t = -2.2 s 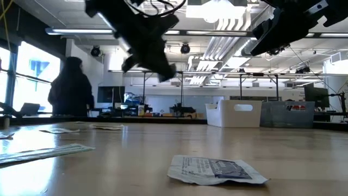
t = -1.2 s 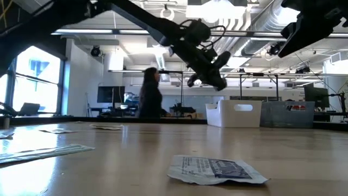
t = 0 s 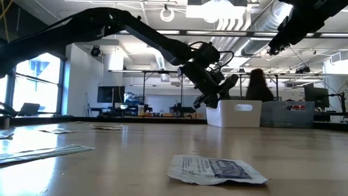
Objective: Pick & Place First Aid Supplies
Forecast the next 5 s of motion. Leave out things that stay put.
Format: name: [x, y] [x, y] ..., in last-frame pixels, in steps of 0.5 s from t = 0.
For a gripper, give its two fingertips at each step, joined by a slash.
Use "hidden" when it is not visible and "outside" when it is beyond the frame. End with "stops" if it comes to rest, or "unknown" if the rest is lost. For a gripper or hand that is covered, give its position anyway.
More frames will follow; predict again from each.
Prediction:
white and blue wipe packet: [214, 170] [214, 170] [214, 170] [214, 170] [214, 170] [214, 170] [205, 163] [191, 152] [211, 131] [225, 95] [227, 96]
robot's left gripper: [228, 111]/[233, 109] [229, 70]/[234, 68] [222, 57]/[229, 55] [192, 55]/[202, 52] [194, 96]/[208, 93] [186, 138]/[207, 138] [159, 178]/[164, 187] [177, 155]/[177, 155] [205, 126]/[205, 126] [218, 92]/[218, 92] [221, 89]/[221, 89]
robot's right gripper: [271, 46]/[271, 46] [272, 45]/[272, 45] [272, 51]/[271, 51] [267, 60]/[267, 60] [262, 54]/[262, 54] [263, 52]/[263, 52] [262, 52]/[262, 52] [262, 52]/[262, 52] [268, 56]/[268, 57] [272, 61]/[272, 61] [269, 59]/[269, 59]

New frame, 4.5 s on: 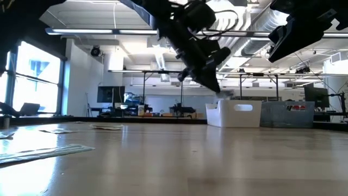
robot's left gripper: [218, 92]/[218, 92] [221, 89]/[221, 89] [222, 99]/[222, 99] [218, 108]/[220, 107] [201, 90]/[204, 89] [149, 102]/[153, 102] [95, 114]/[99, 115] [79, 118]/[87, 120] [82, 120]/[84, 120] stops
robot's right gripper: [272, 61]/[272, 61] [269, 59]/[269, 59] [266, 58]/[266, 58] [266, 58]/[266, 58] [269, 59]/[268, 59] [269, 60]/[269, 60] [263, 59]/[263, 59] [252, 60]/[252, 60] [250, 60]/[250, 60] [250, 60]/[250, 60] [248, 58]/[248, 58]

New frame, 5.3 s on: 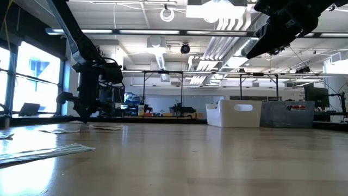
small white packet: [78, 122] [89, 123] [89, 123] [91, 122] [95, 122] [149, 90] hidden hidden hidden hidden hidden
robot's left gripper: [84, 122]/[84, 122] [109, 115]/[109, 115] [97, 117]/[101, 117] [94, 126]/[98, 126] [100, 124]/[100, 124] [154, 84]/[155, 84] [198, 63]/[198, 63] [234, 77]/[234, 77] [232, 100]/[233, 100] [224, 88]/[229, 87] [180, 83]/[185, 84]
robot's right gripper: [248, 58]/[248, 58] [249, 57]/[249, 57] [249, 57]/[248, 57] [249, 57]/[248, 57] [249, 57]/[249, 57] [263, 67]/[263, 67] [269, 57]/[269, 58] [271, 57]/[271, 57] stops

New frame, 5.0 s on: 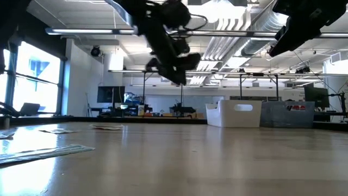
wrapped adhesive bandage: [107, 126] [107, 126] [108, 126] [110, 127] [140, 119] [200, 76] [211, 62] [217, 51] [222, 54] [250, 72] [278, 90]
robot's left gripper: [180, 83]/[185, 84] [121, 108]/[127, 109] [119, 118]/[126, 119] [118, 126]/[123, 127] [154, 111]/[154, 111] [207, 63]/[207, 63] [218, 45]/[218, 45] [221, 32]/[221, 32] [221, 31]/[222, 29] [196, 45]/[197, 38] [197, 53]/[199, 48]
robot's right gripper: [272, 55]/[272, 55] [258, 43]/[258, 43] [245, 43]/[245, 43] [243, 45]/[243, 45] [242, 46]/[242, 46] [235, 64]/[235, 64] [226, 54]/[222, 54] [219, 36]/[216, 39] [218, 41]/[218, 41] [248, 68]/[248, 68] [272, 84]/[272, 84]

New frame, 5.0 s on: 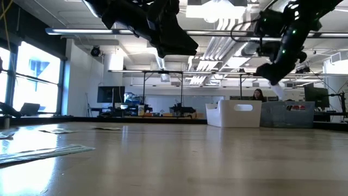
wrapped adhesive bandage: [278, 90] [279, 109] hidden hidden hidden hidden hidden hidden hidden hidden hidden
wrapped adhesive bandage: [108, 128] [108, 128] [108, 128] [108, 128] [108, 128] [109, 128] [124, 127] [188, 89] [210, 74] [212, 73] [221, 76]
robot's left gripper: [197, 53]/[199, 48] [198, 52]/[200, 47] [198, 52]/[200, 46] [147, 70]/[148, 65] [125, 107]/[129, 107] [120, 130]/[121, 132] [126, 130]/[126, 130] [202, 69]/[202, 69] [213, 54]/[213, 54] [213, 55]/[213, 55] [205, 62]/[207, 59]
robot's right gripper: [272, 84]/[272, 84] [277, 103]/[277, 102] [272, 103]/[275, 101] [254, 80]/[257, 81] [230, 59]/[230, 62] [230, 56]/[230, 59] [230, 53]/[230, 56] [231, 65]/[227, 66] [217, 68]/[212, 68] [211, 73]/[210, 73] [211, 76]/[211, 76]

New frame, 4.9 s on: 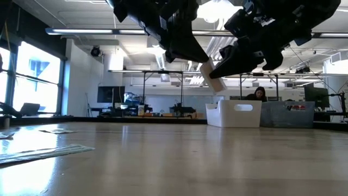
wrapped adhesive bandage: [213, 76] [254, 77] [274, 94] hidden hidden hidden hidden hidden hidden hidden hidden
wrapped adhesive bandage: [59, 131] [59, 131] [59, 131] [59, 131] [59, 131] [59, 131] [59, 131] [63, 131] [121, 107] [212, 69] [226, 65]
robot's left gripper: [208, 62]/[208, 61] [174, 64]/[178, 62] [174, 74]/[178, 74] [173, 74]/[177, 74] [172, 71]/[176, 71] [91, 103]/[96, 103] [76, 119]/[82, 120] [69, 133]/[73, 136] [125, 115]/[125, 115] [215, 49]/[215, 49] [225, 54]/[225, 54]
robot's right gripper: [211, 76]/[210, 76] [251, 78]/[251, 78] [280, 92]/[280, 92] [278, 113]/[280, 112] [274, 91]/[277, 90] [229, 57]/[229, 58] [225, 52]/[224, 53] [226, 54]/[226, 56] [237, 41]/[233, 44] [236, 46]/[228, 49] [229, 66]/[220, 67]

